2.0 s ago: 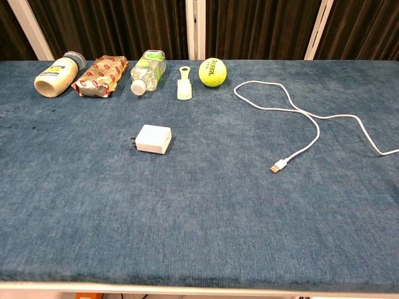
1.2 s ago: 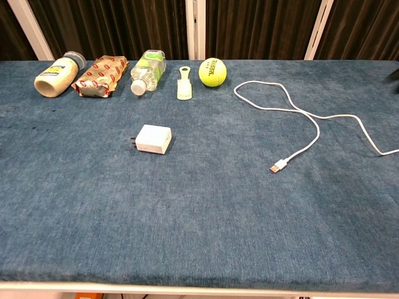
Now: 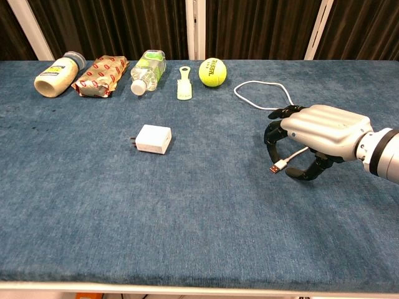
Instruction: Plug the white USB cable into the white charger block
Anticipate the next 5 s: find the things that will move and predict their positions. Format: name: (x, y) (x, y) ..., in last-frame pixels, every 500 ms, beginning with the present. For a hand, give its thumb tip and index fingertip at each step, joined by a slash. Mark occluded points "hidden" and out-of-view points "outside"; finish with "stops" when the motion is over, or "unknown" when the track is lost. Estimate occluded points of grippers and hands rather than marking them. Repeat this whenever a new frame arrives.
white charger block: (153, 139) (153, 139) (153, 139) (153, 139) (153, 139) (153, 139) (154, 139) (156, 139) (152, 129) (144, 113) (162, 99)
white USB cable: (304, 117) (304, 117) (305, 116) (309, 114) (317, 106) (326, 103) (326, 105) (325, 107) (310, 107) (294, 108) (289, 106)
left robot hand: outside outside outside outside (89, 162)/(140, 114) (128, 151)/(170, 116) (140, 150)/(170, 127) (148, 150)/(171, 127) (146, 143)/(166, 116) (140, 127)/(156, 98) (159, 113)/(171, 84)
right robot hand: (287, 171)/(276, 163) (288, 168)/(280, 162) (293, 161)/(286, 155) (309, 148)/(302, 141) (338, 106)/(331, 98) (367, 89)/(361, 80) (368, 94)/(361, 85) (363, 99)/(357, 91) (311, 100)/(306, 91) (238, 108)/(232, 100) (217, 101)/(214, 91)

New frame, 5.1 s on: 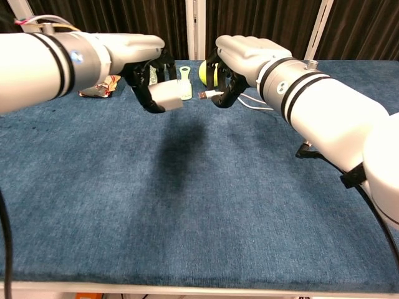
white charger block: (165, 96) (177, 97) (183, 96) (185, 97) (185, 98) (185, 98) (187, 100) (189, 100) (189, 99) (188, 100) (186, 101)
left robot hand: (163, 110)/(174, 81) (175, 111)/(185, 81) (180, 111)/(190, 81) (182, 112)/(193, 82) (182, 113)/(193, 83) (181, 113)/(193, 83) (184, 114)/(195, 85) (185, 114)/(195, 85) (185, 113)/(196, 84) (184, 114)/(196, 85) (184, 116)/(195, 86)
right robot hand: (213, 99)/(210, 89) (213, 96)/(210, 87) (211, 98)/(209, 88) (211, 99)/(209, 89) (209, 100)/(208, 91) (208, 102)/(206, 93) (206, 103)/(204, 94) (210, 102)/(207, 93) (216, 103)/(214, 95) stops

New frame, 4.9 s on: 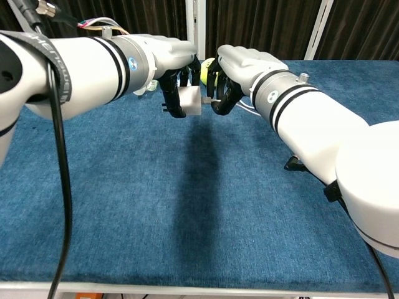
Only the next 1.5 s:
white charger block: (186, 101) (185, 103) (151, 121) (150, 135)
white USB cable: (285, 108) (284, 108) (274, 114) (274, 117)
left robot hand: (184, 116)/(196, 86) (183, 117)/(195, 87) (147, 135)/(163, 108) (64, 90)/(85, 54)
right robot hand: (213, 104)/(210, 97) (218, 107)/(209, 78) (274, 101)/(256, 52) (346, 68)/(332, 18)

